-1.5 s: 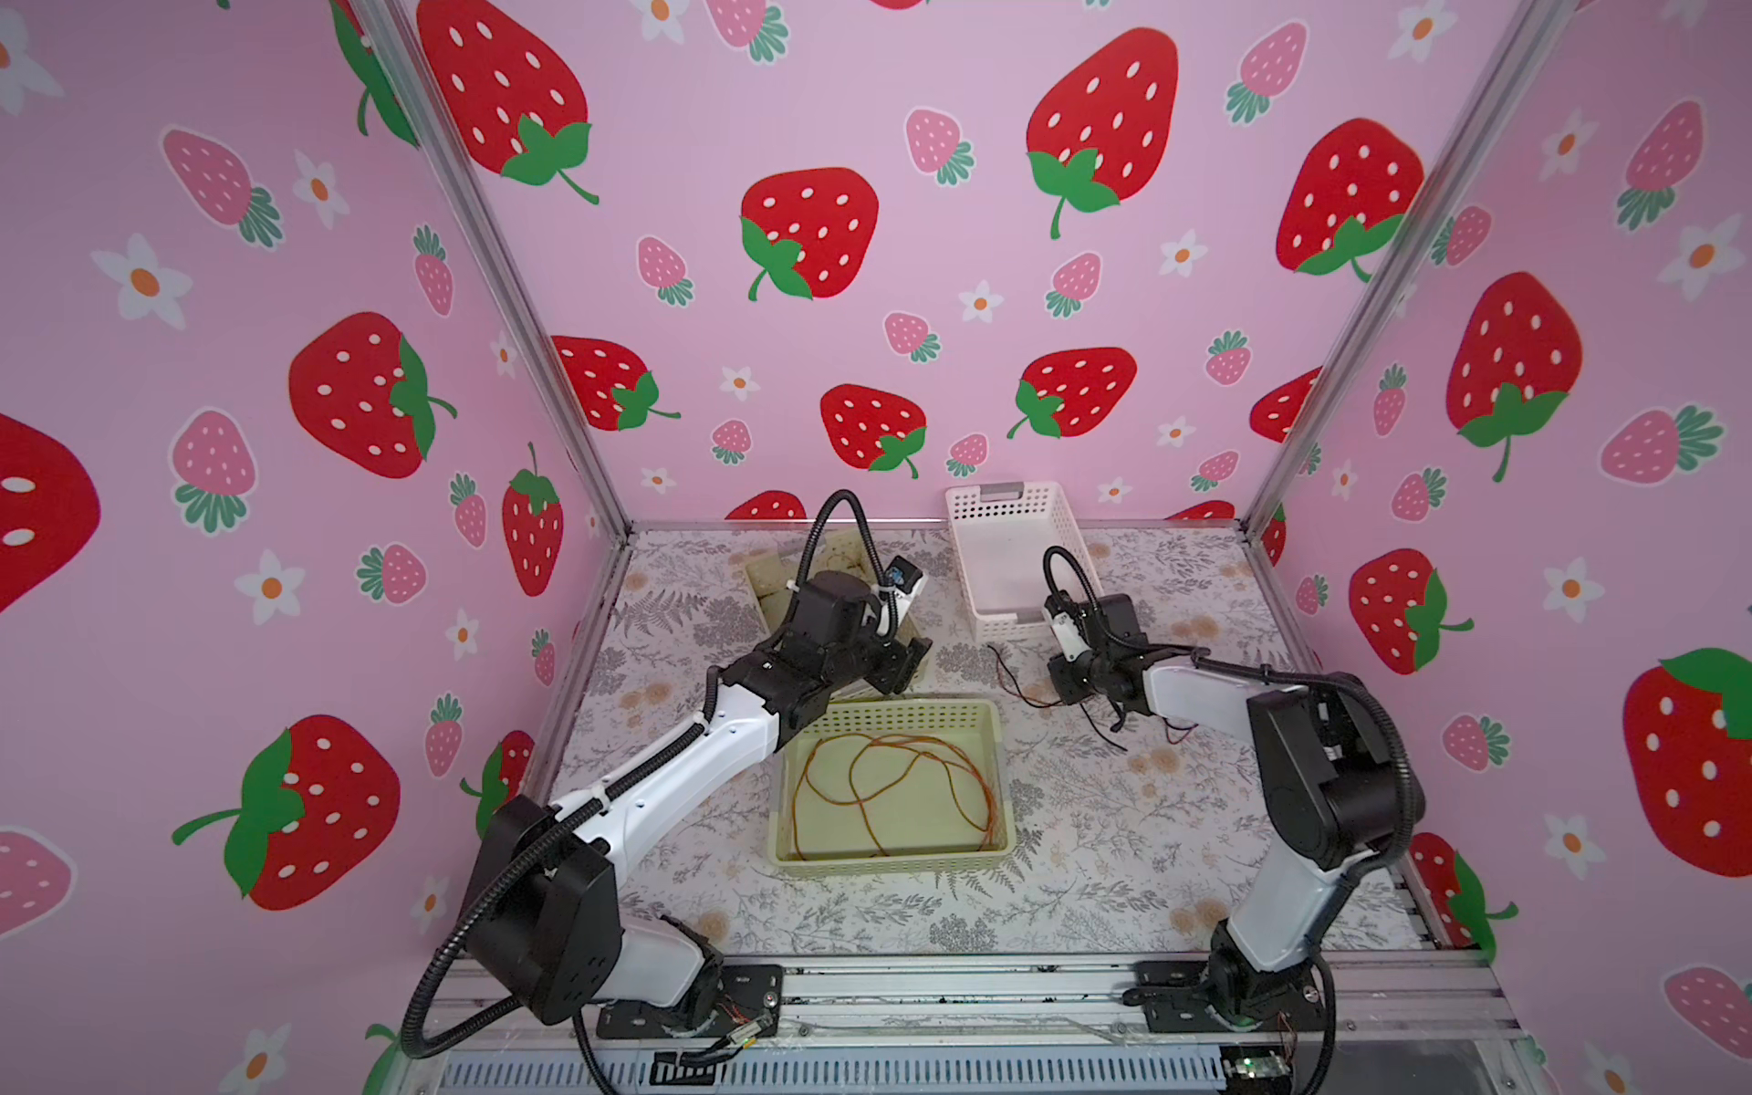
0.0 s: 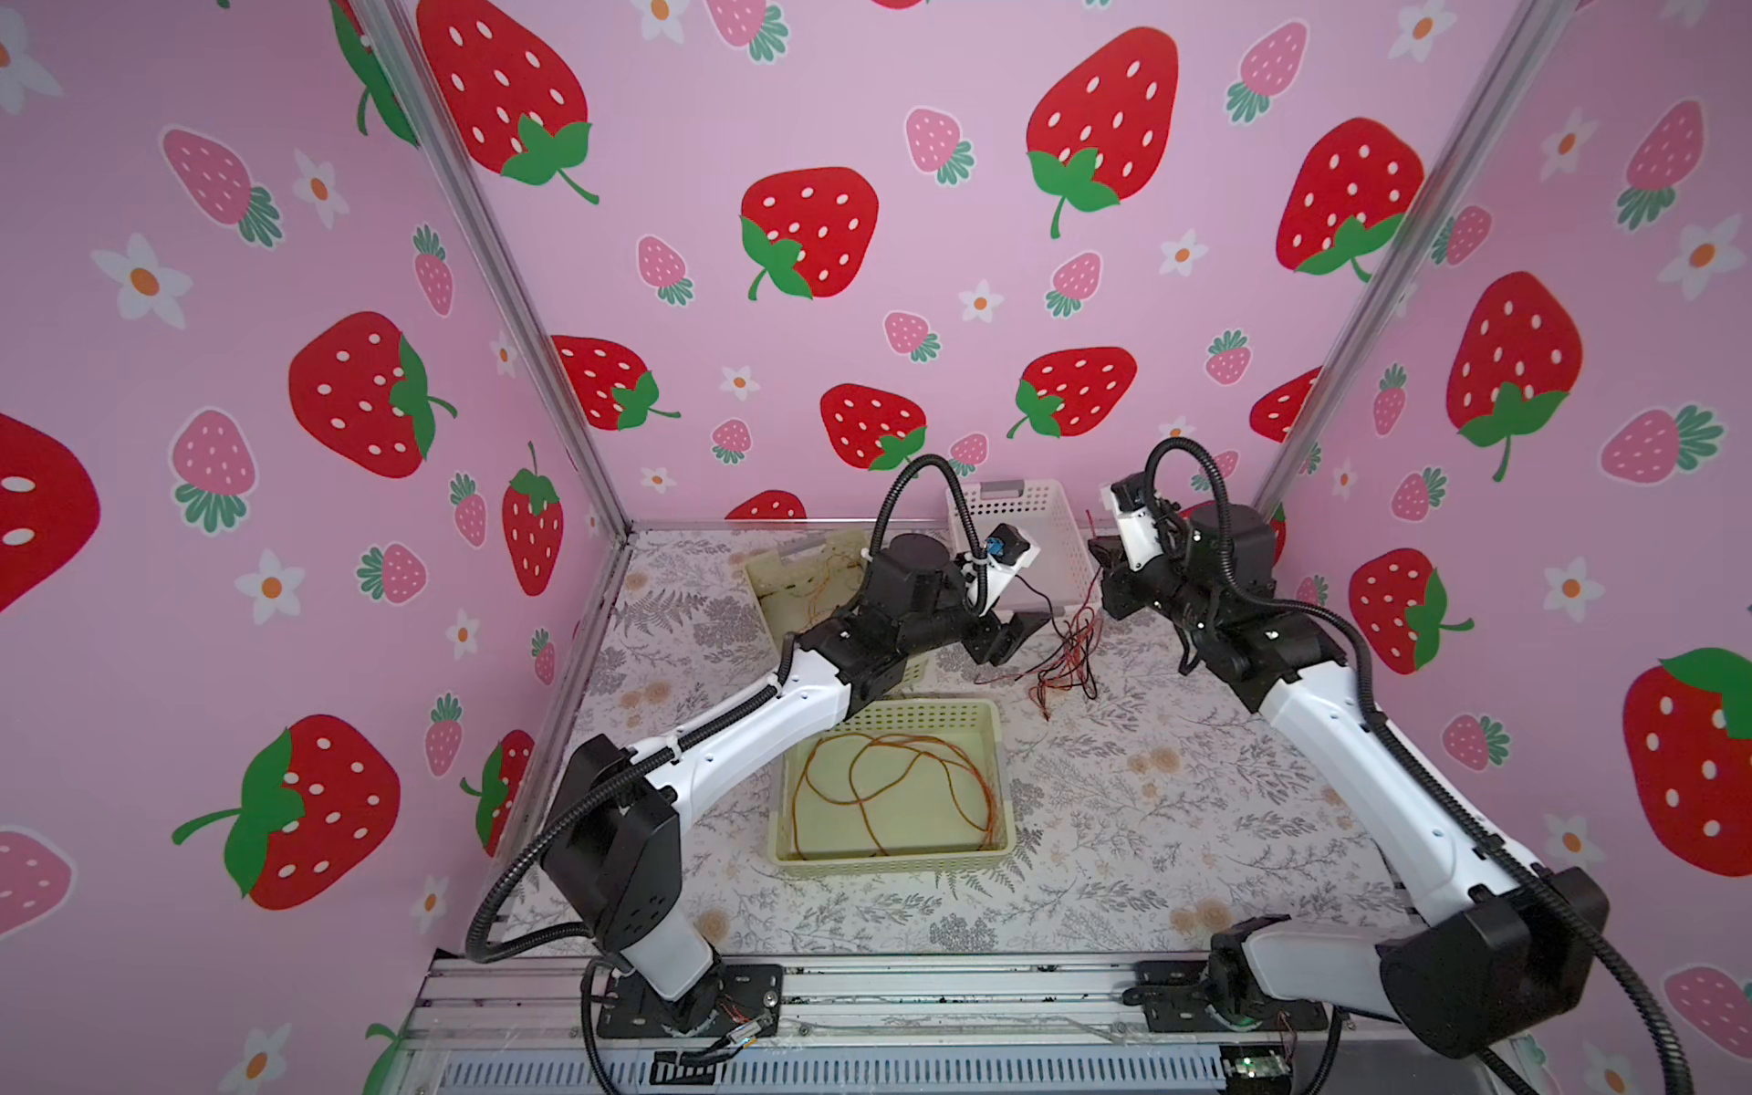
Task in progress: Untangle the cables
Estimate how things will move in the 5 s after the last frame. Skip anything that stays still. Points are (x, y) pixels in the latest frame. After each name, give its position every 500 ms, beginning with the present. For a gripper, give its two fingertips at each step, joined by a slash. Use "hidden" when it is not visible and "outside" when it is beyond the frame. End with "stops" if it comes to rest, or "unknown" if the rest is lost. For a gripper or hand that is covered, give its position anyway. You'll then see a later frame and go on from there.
red cable: (1070, 646) (1088, 649) (1106, 652) (1108, 624) (1105, 600) (1093, 594) (1082, 599) (1084, 592) stops
black cable: (1070, 660) (1087, 675) (1103, 690) (1091, 671) (1083, 655) (1076, 658) (1066, 671) stops
black cable: (1079, 668) (1092, 683) (1106, 698) (1102, 683) (1098, 667) (1088, 659) (1077, 662) stops
robot's left gripper: (1015, 575)/(1049, 617) (1094, 574)/(1121, 612) (1133, 584)/(1134, 586) (1142, 552)/(1144, 554) (1156, 520)/(1157, 521) (1141, 470)/(1143, 472) (1148, 483)/(1149, 485) (1148, 489)/(1150, 492) (1145, 489)/(1146, 491) (1123, 478)/(1124, 480) (1127, 487)/(1128, 489)
robot's right gripper: (1091, 541)/(1092, 541) (1095, 522)/(1096, 521) (1128, 527)/(1160, 514) (1109, 629)/(1145, 617) (1104, 644)/(1123, 640) (1114, 659)/(1139, 656) (1082, 659)/(1105, 639) (1098, 637)/(1119, 624) (1094, 627)/(1095, 626) (1099, 646)/(1118, 634) (1104, 605)/(1117, 599)

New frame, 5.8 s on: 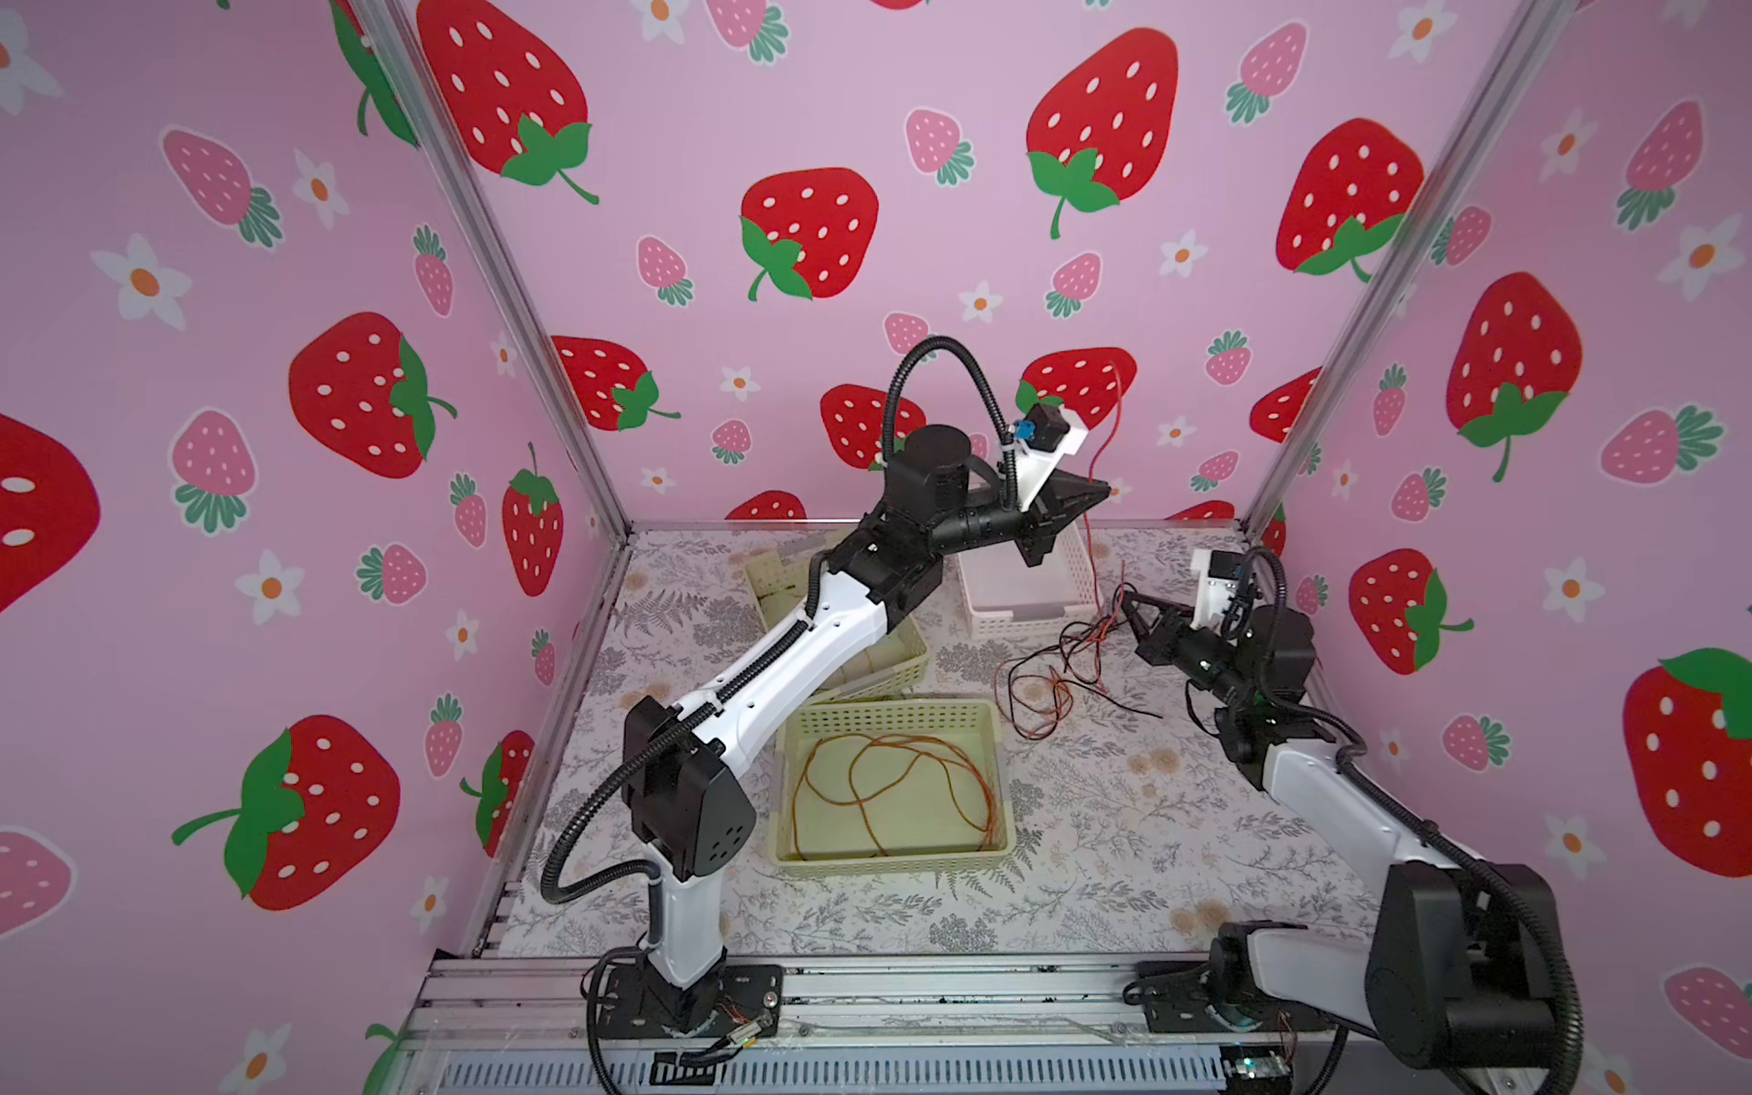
red cable: (1084, 575) (1077, 556) (1063, 554) (1023, 521) (953, 474) (875, 456) (915, 479) (959, 511) (961, 518) (948, 545) (934, 621)
black cable: (1081, 643) (1091, 609) (1119, 604) (1132, 634) (1126, 679) (1139, 690) stops
robot's left gripper: (1106, 487)/(1107, 489) (1031, 468)/(1032, 470) (995, 473)/(996, 474) (1008, 475)/(1010, 477) (903, 384)/(905, 385) (873, 377)/(875, 379) (925, 401)/(926, 403) (985, 437)/(987, 439) (975, 438)/(977, 440) (931, 470)/(933, 471) (912, 519)/(914, 521)
robot's right gripper: (1123, 595)/(1124, 595) (1156, 638)/(1156, 638) (1164, 649)/(1165, 649) (1168, 667)/(1169, 668) (1191, 690)/(1192, 690) (1192, 688)/(1214, 694) (1093, 620)/(1128, 606) (978, 616)/(999, 592) (981, 582)/(982, 581) (967, 595)/(967, 594) (942, 657)/(943, 655)

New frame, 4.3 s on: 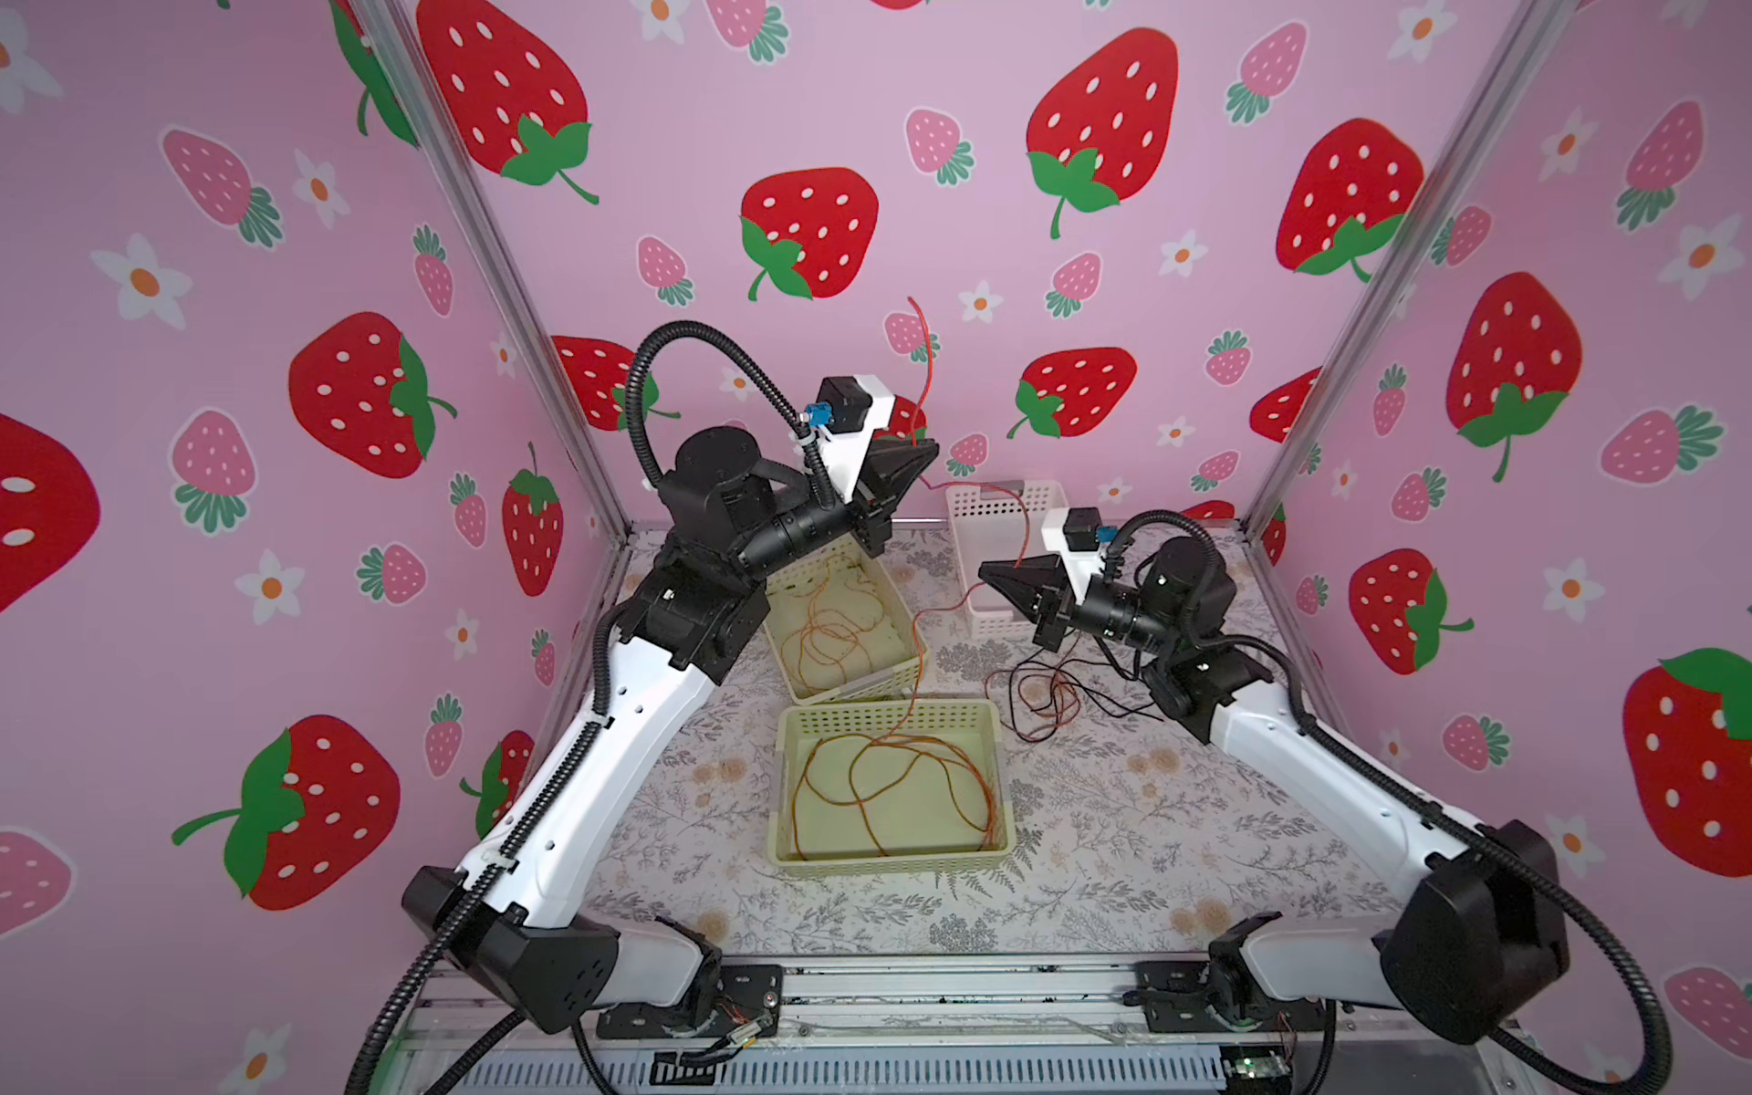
red cable: (953, 520) (939, 596) (924, 671) (918, 726) (920, 757) (917, 783) (912, 788) stops
red cable: (1048, 687) (1048, 687) (1048, 687) (1048, 687) (1048, 687) (1048, 687) (1048, 687) (1054, 681) (1083, 653) (1101, 643) (1087, 664)
black cable: (1070, 676) (1070, 676) (1070, 676) (1070, 676) (1070, 676) (1070, 676) (1070, 676) (1076, 673) (1103, 660) (1124, 656) (1122, 667)
black cable: (1139, 690) (1139, 690) (1139, 690) (1139, 690) (1139, 690) (1139, 690) (1139, 690) (1140, 691) (1159, 690) (1182, 688) (1180, 690)
robot's left gripper: (936, 447)/(938, 449) (918, 504)/(920, 506) (904, 575)/(906, 577) (887, 663)/(889, 665) (898, 723)/(900, 725) (898, 779)/(905, 788) (874, 766)/(903, 805) (874, 713)/(909, 758) (992, 579)/(1027, 624) (1079, 532)/(1113, 580) (1106, 536)/(1122, 556)
robot's right gripper: (978, 575)/(978, 574) (952, 641)/(952, 640) (933, 708)/(934, 707) (990, 697)/(1014, 665) (1085, 647)/(1121, 638) (1088, 634)/(1114, 633) (1067, 640)/(1088, 640) (1087, 630)/(1087, 630) (1144, 553)/(1145, 553) (1125, 566)/(1126, 566) (1105, 585)/(1106, 584)

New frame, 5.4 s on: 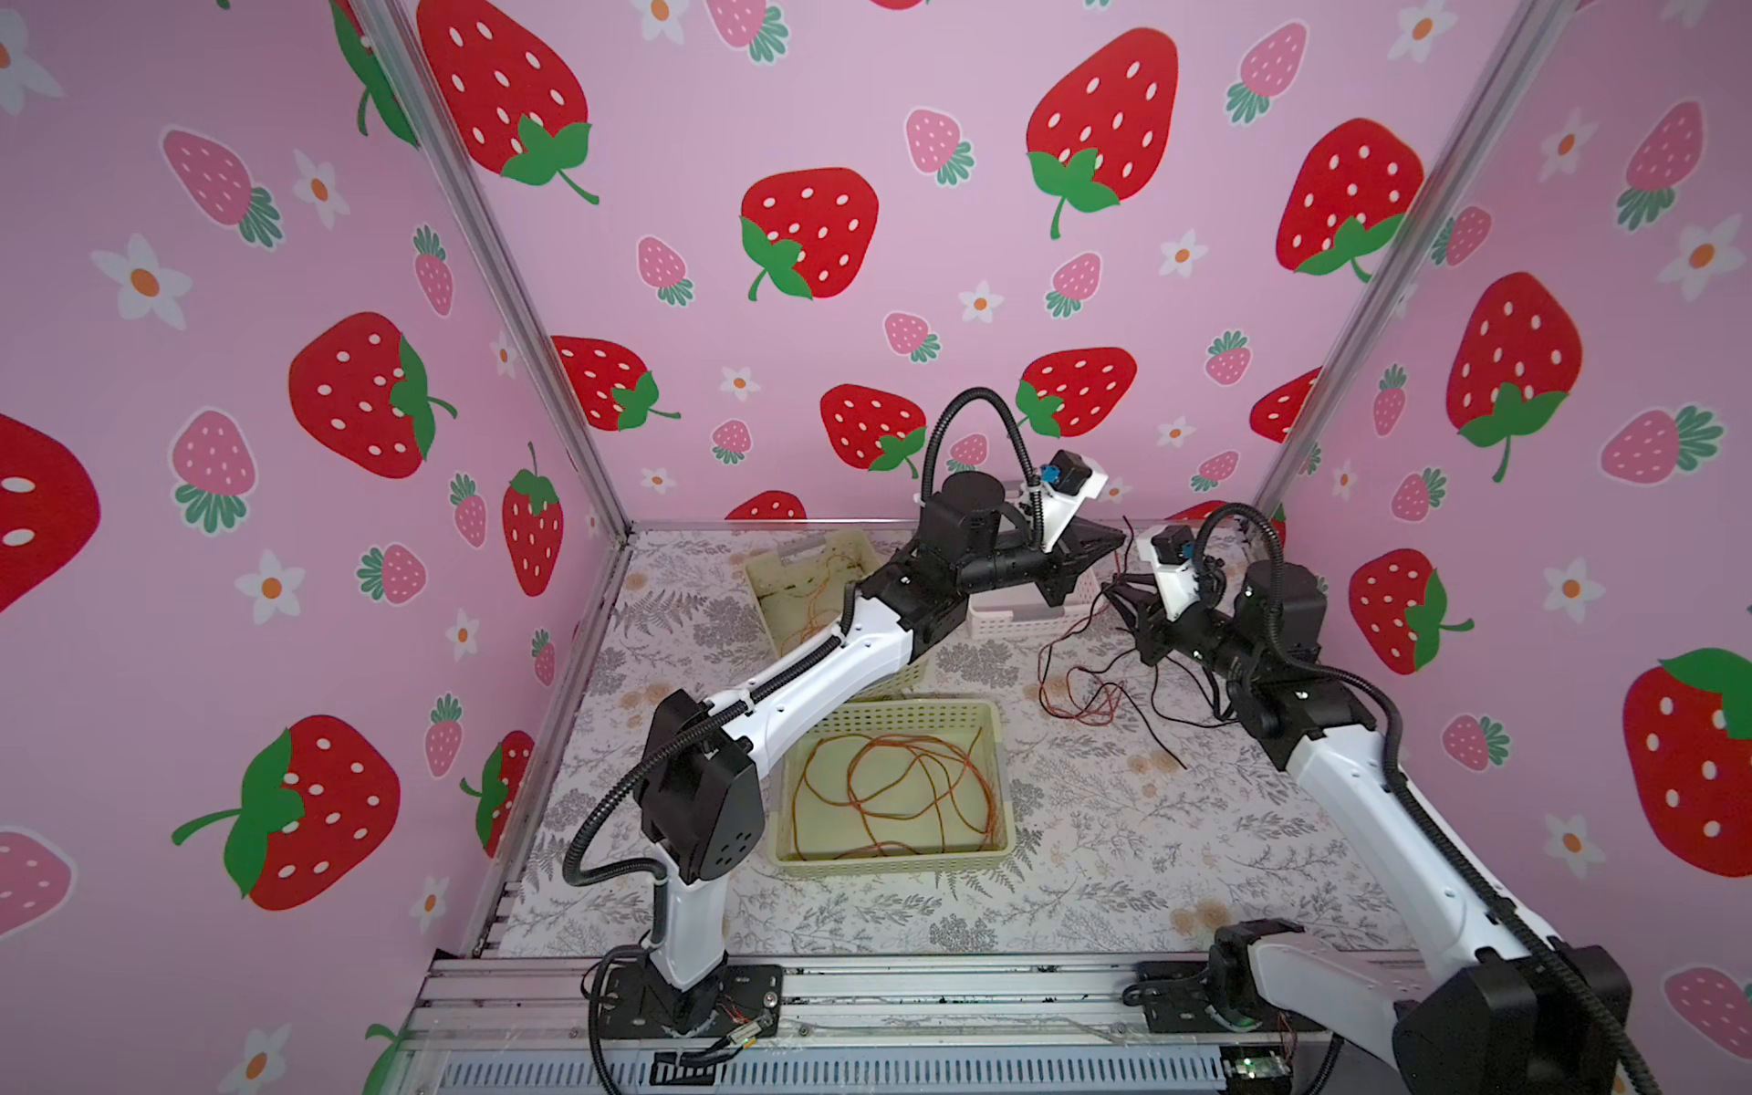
red cable: (1087, 660) (1079, 635) (1084, 602) (1092, 591) (1078, 577) (1064, 563) (1067, 556) (1061, 513) (1029, 487) (981, 471) (959, 498)
black cable: (1120, 665) (1095, 671) (1079, 662) (1084, 665) (1079, 680) (1060, 667) (1073, 665) (1123, 649) (1152, 646) (1133, 639) (1048, 660)
black cable: (1180, 690) (1147, 682) (1128, 657) (1131, 665) (1128, 672) (1118, 666) (1122, 668) (1163, 682) (1204, 684) (1233, 684) (1223, 680)
robot's left gripper: (1123, 537)/(1124, 539) (1124, 486)/(1126, 488) (1130, 443)/(1132, 445) (1143, 426)/(1144, 428) (1124, 396)/(1126, 399) (1113, 382)/(1115, 384) (1109, 371)/(1110, 374) (983, 307)/(985, 308) (876, 271)/(878, 273) (808, 259)/(810, 261) (876, 284)/(878, 285)
robot's right gripper: (1100, 587)/(1111, 579) (1105, 664)/(1133, 654) (1092, 675)/(1123, 669) (1090, 652)/(1120, 645) (1086, 665)/(1108, 658) (1070, 660)/(1097, 644) (1061, 651)/(1069, 647) (1129, 650)/(1130, 650) (1179, 661)/(1180, 661) (1203, 657)/(1207, 657) (1118, 634)/(1150, 627)

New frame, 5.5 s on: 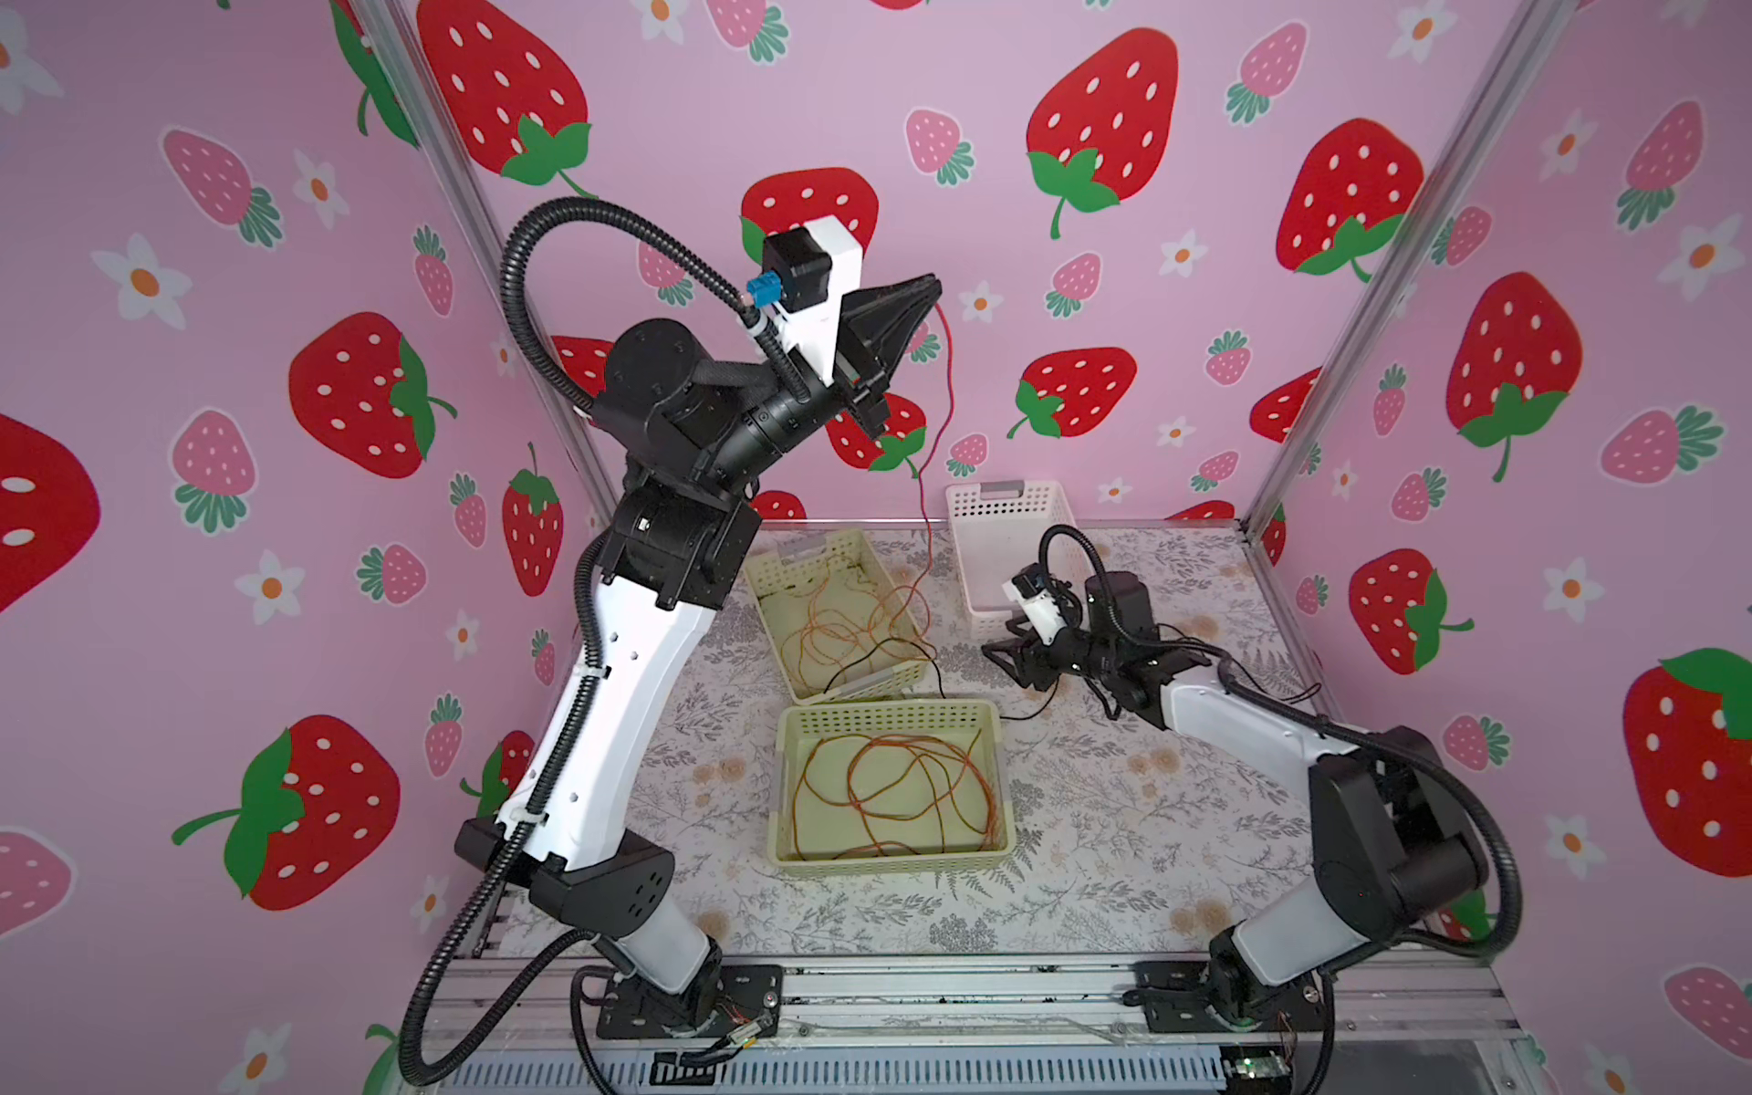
red cable: (936, 526) (946, 522) (956, 521) (955, 521) (942, 516) (928, 511) (931, 509) (953, 505) (949, 517) (884, 583) (903, 739)
black cable: (964, 682) (960, 683) (958, 685) (989, 694) (1065, 710) (1141, 727) (1178, 738) stops
robot's left gripper: (937, 284)/(939, 286) (969, 263)/(971, 265) (981, 268)/(983, 271) (997, 279)/(999, 282) (948, 259)/(950, 261) (937, 259)/(939, 261) (937, 254)/(940, 256) (958, 266)/(960, 268) (968, 293)/(969, 295) (882, 414)/(884, 416) (873, 603)/(875, 604)
robot's right gripper: (985, 644)/(1008, 625) (943, 671)/(958, 652) (957, 666)/(973, 641) (926, 657)/(932, 647) (1077, 649)/(1077, 649) (1159, 687)/(1159, 687) (1092, 635)/(1134, 624) (934, 636)/(963, 595) (923, 616)/(923, 616) (907, 626)/(907, 625) (913, 746)/(918, 732)

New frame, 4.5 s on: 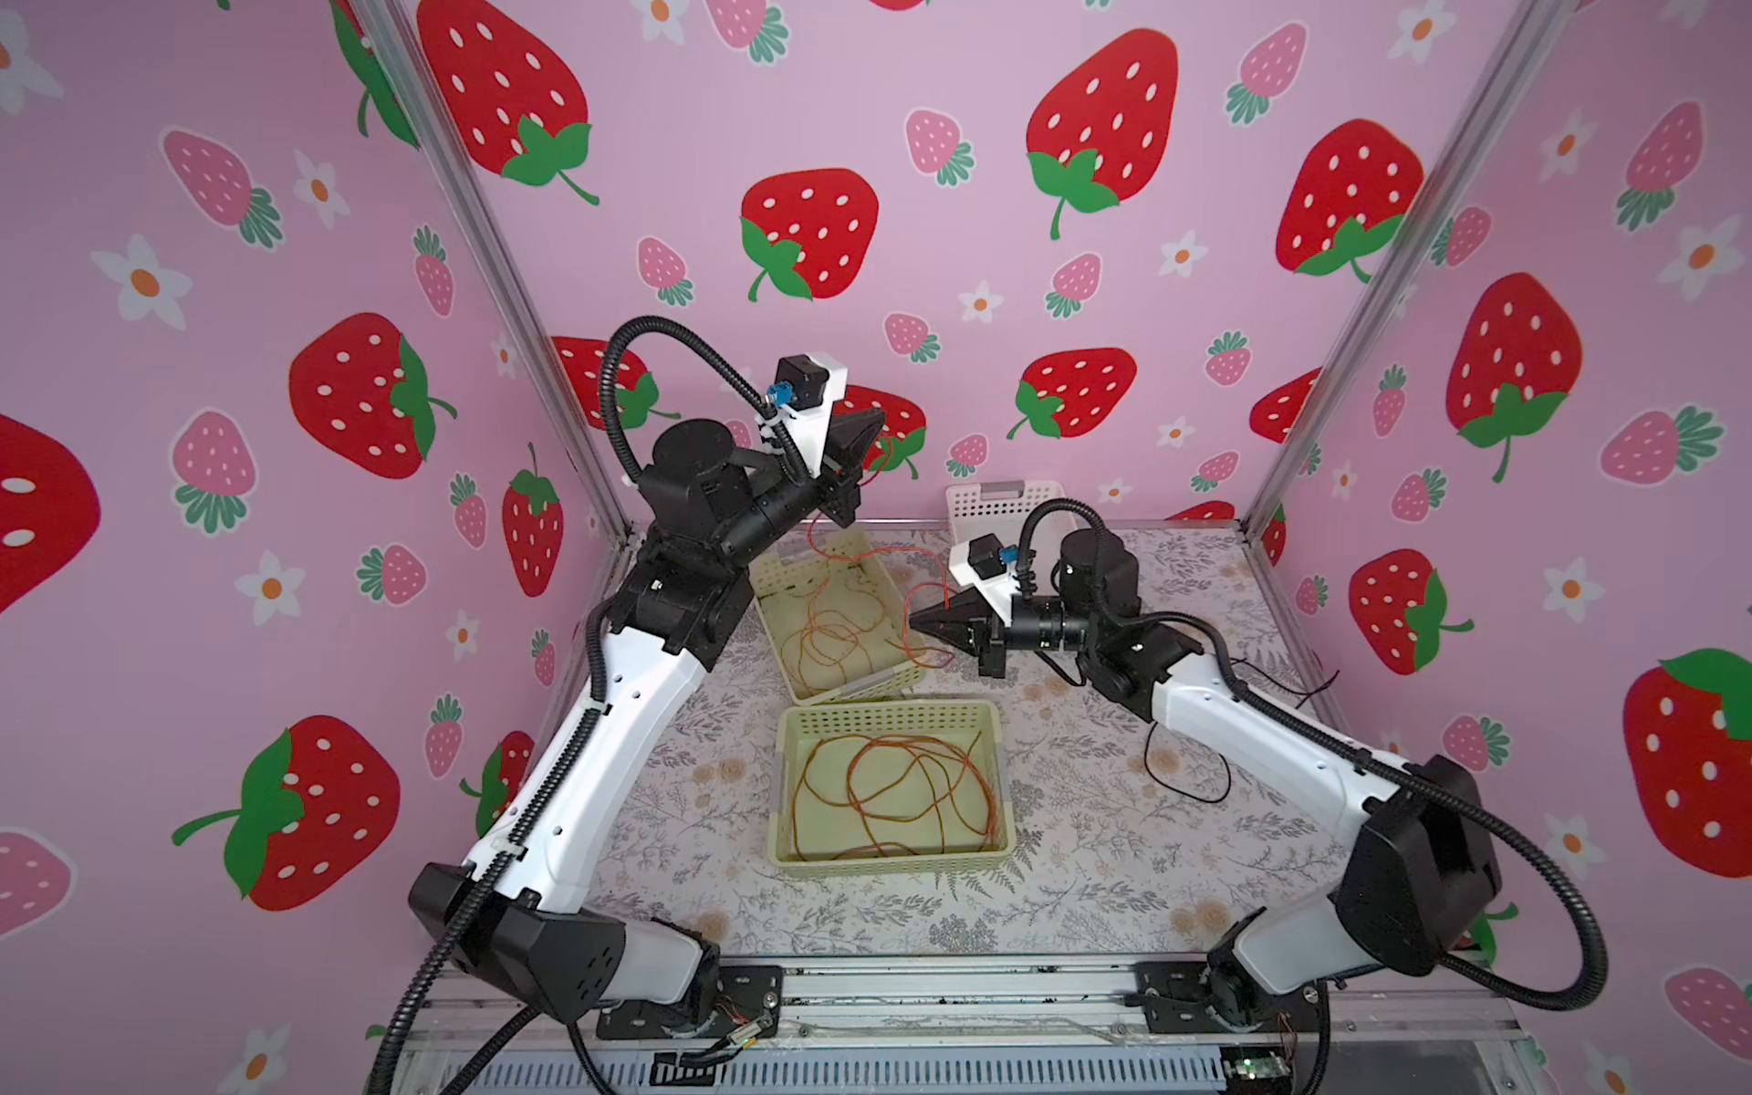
red cable: (884, 583) (903, 739) (914, 780) stops
black cable: (1180, 739) (1180, 739) (1180, 739) (1180, 739) (1180, 739) (1172, 731) (1087, 575) (1073, 572) (1057, 547) (1046, 492) (1032, 427)
robot's left gripper: (882, 414)/(884, 416) (873, 603)/(875, 604) (896, 709)/(898, 710) (898, 723)/(945, 753) (909, 649)/(963, 699) (950, 611)/(1001, 664) (1039, 604)/(1083, 651) (1073, 597)/(1080, 604) (1096, 498)/(1098, 499) (1066, 417)/(1068, 418) (1047, 364)/(1048, 365)
robot's right gripper: (907, 626)/(907, 624) (913, 746)/(918, 732) (956, 690)/(981, 656) (1144, 661)/(1181, 663) (1150, 672)/(1180, 675) (1162, 658)/(1163, 658) (1103, 498)/(1104, 498) (1082, 504)/(1083, 503) (1118, 548)/(1157, 540) (1190, 607)/(1233, 620) (1104, 615)/(1140, 615)

